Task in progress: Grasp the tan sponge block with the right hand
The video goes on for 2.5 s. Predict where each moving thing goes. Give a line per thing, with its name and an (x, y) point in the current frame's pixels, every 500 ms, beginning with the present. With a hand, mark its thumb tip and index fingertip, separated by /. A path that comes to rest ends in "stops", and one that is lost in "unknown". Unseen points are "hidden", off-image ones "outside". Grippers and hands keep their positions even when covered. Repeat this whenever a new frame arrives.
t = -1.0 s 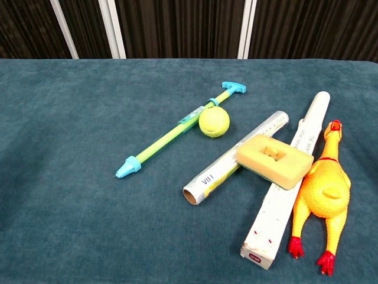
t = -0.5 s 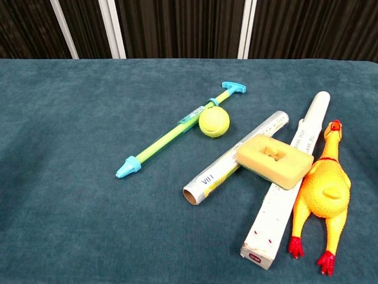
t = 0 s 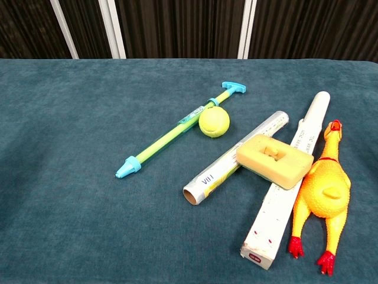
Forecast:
robot hand: outside outside (372, 151)/(318, 87) (302, 179)/(259, 112) (282, 184)/(242, 121) (266, 177)/(243, 140)

